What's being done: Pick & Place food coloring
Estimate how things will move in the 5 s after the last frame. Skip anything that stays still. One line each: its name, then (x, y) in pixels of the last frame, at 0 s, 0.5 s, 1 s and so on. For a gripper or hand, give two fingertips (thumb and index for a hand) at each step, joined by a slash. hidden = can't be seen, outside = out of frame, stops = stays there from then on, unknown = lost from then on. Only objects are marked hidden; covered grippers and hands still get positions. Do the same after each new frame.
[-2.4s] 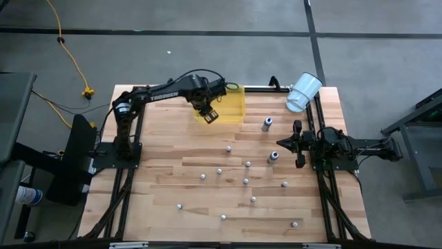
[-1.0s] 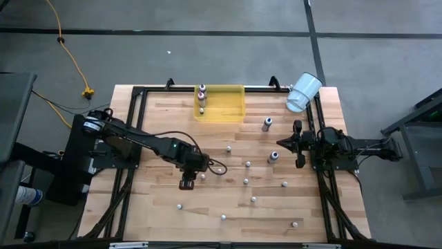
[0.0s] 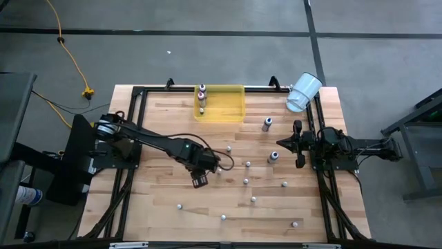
robot's left gripper: (199, 166)/(200, 172) (201, 171)/(203, 177) (203, 171)/(204, 177) (203, 173)/(205, 179) (203, 174)/(204, 179) (203, 176)/(204, 177) (206, 172)/(207, 174) (211, 154)/(211, 156) (208, 130)/(209, 131) (203, 111)/(204, 112) (202, 112)/(203, 112)

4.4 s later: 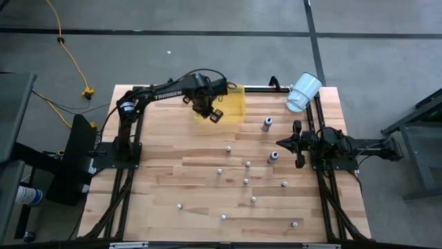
robot's left gripper: (204, 114)/(205, 115) (202, 111)/(203, 112) (201, 115)/(202, 115) (200, 115)/(202, 115) (203, 116)/(204, 117) (201, 115)/(207, 118) (203, 108)/(209, 112) (208, 113)/(213, 118) (202, 128)/(206, 135) (195, 145)/(198, 153) (181, 157)/(185, 165)

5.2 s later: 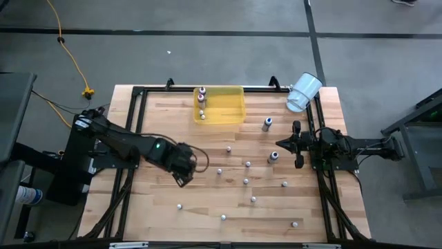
robot's left gripper: (177, 163)/(182, 170) (170, 187)/(177, 192) (174, 203)/(180, 208) (176, 200)/(181, 207) (176, 202)/(180, 210) (178, 203)/(182, 211) (179, 206)/(181, 208) (179, 207)/(180, 208) (184, 201)/(185, 202) (199, 171)/(199, 172) (206, 129)/(207, 130)

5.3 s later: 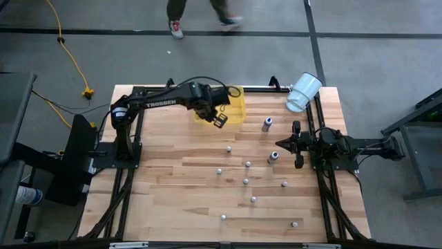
robot's left gripper: (209, 115)/(210, 115) (210, 108)/(210, 109) (208, 111)/(209, 112) (207, 113)/(208, 114) (208, 114)/(208, 115) (207, 113)/(209, 115) (208, 112)/(211, 114) (212, 106)/(214, 109) (215, 103)/(221, 110) (209, 114)/(214, 123) (215, 134)/(216, 145)

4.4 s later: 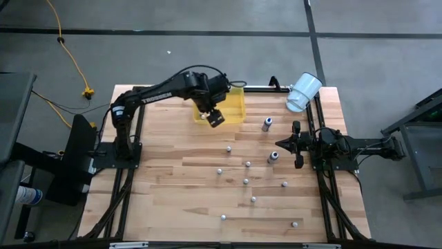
robot's left gripper: (211, 110)/(216, 119) (213, 130)/(216, 140) (217, 149)/(212, 160) (223, 162)/(216, 170) (224, 167)/(218, 176) (221, 165)/(218, 175) (222, 166)/(218, 176) (222, 167)/(218, 176) (221, 169)/(219, 174) (221, 172)/(220, 174) (225, 157)/(225, 160)

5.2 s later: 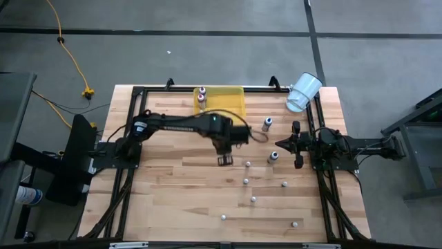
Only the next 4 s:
human hand: outside outside outside (229, 243)/(228, 238) (232, 241)/(230, 236) (233, 243)/(231, 238) (233, 246)/(232, 240) (235, 247)/(233, 242) (236, 248)/(234, 244)
robot's left gripper: (225, 145)/(225, 147) (222, 122)/(223, 124) (220, 106)/(221, 107) (220, 102)/(222, 103) (219, 109)/(221, 110) (217, 115)/(219, 116) (216, 117)/(218, 119) (217, 114)/(222, 119) (225, 104)/(230, 109)

